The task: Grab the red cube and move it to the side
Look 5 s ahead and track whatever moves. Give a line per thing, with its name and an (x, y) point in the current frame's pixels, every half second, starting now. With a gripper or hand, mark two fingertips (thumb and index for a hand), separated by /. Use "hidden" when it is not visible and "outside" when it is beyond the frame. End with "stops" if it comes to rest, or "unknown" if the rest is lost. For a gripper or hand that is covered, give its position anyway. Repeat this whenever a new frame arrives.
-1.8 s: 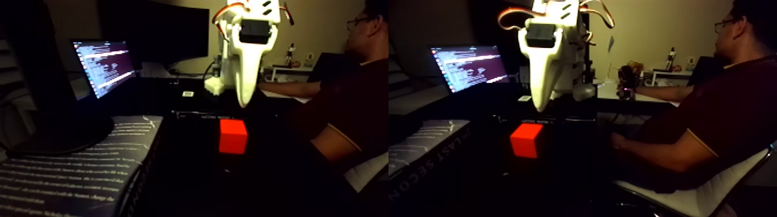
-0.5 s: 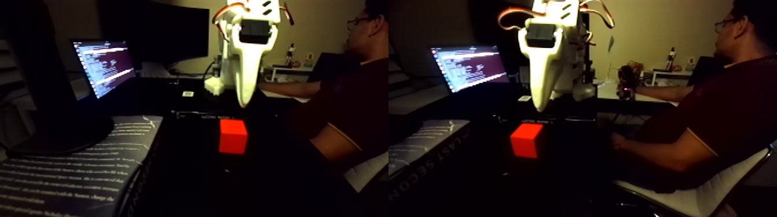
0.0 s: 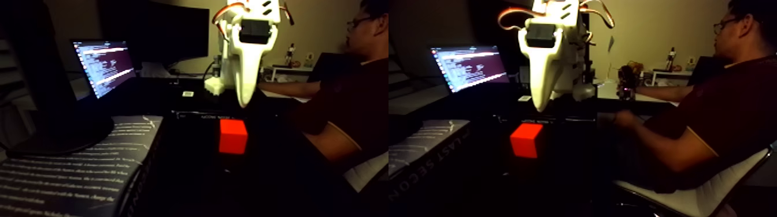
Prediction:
white robot gripper: (243, 107)/(245, 104) (243, 107)/(245, 104) (243, 107)/(245, 104) (243, 107)/(245, 104) (243, 107)/(245, 104) (244, 96)/(254, 93) (235, 83)/(259, 80) (219, 89)/(252, 88) (219, 92)/(270, 94) (216, 102)/(274, 106) (211, 115)/(268, 124)
human hand on the left: (262, 105)/(254, 105) (248, 80)/(242, 79) (248, 80)/(242, 79) (248, 80)/(242, 79) (248, 80)/(242, 78) (249, 73)/(243, 72) (252, 64)/(246, 63) (253, 60)/(246, 60) (253, 55)/(246, 55) stops
human hand on the right: (249, 87)/(240, 88) (249, 87)/(240, 88) (249, 86)/(241, 88) (250, 85)/(242, 87) (250, 84)/(243, 85) (253, 76)/(246, 74) (256, 64)/(251, 60) (256, 62)/(250, 58) (255, 61)/(249, 57) outside outside

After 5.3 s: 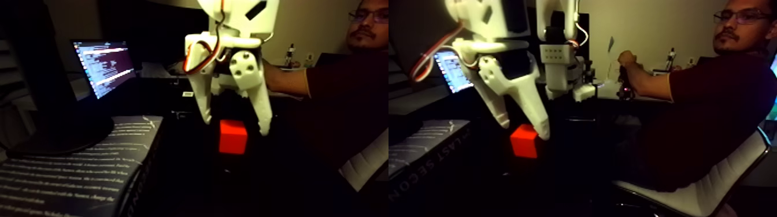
red cube: (233, 136) (233, 136) (233, 136) (233, 136) (229, 135) (225, 135) (235, 110) (244, 72) (213, 47) (178, 73) (119, 96)
white robot gripper: (208, 124)/(265, 135) (208, 127)/(264, 137) (208, 131)/(263, 139) (208, 135)/(262, 141) (208, 134)/(254, 141) (208, 134)/(245, 141) (217, 112)/(253, 115) (225, 77)/(261, 76) (203, 47)/(229, 56) (177, 70)/(183, 84) (123, 99)/(119, 107)

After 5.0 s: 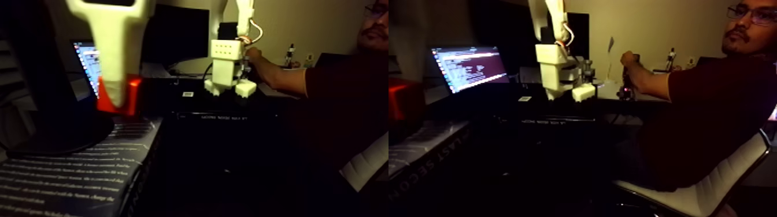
red cube: (119, 96) (120, 110) (117, 117) (113, 124) stops
white robot gripper: (123, 99)/(119, 107) (123, 115)/(118, 124) (123, 119)/(119, 133) (123, 123)/(121, 143) (159, 104)/(161, 119) (220, 68)/(226, 72) (259, 70)/(266, 69) (251, 100)/(254, 98) (248, 107)/(250, 104) stops
human hand on the left: (251, 51)/(245, 53) (251, 50)/(245, 52) (251, 50)/(245, 52) (251, 50)/(245, 52) (252, 53)/(246, 55) (254, 59)/(248, 59) (254, 69)/(248, 69) (250, 79)/(244, 78) (249, 82)/(243, 80) (248, 86)/(242, 85) (244, 96)/(235, 95)
human hand on the right: outside outside outside outside outside outside (259, 69)/(254, 65) (256, 82)/(248, 80) (254, 86)/(245, 87) stops

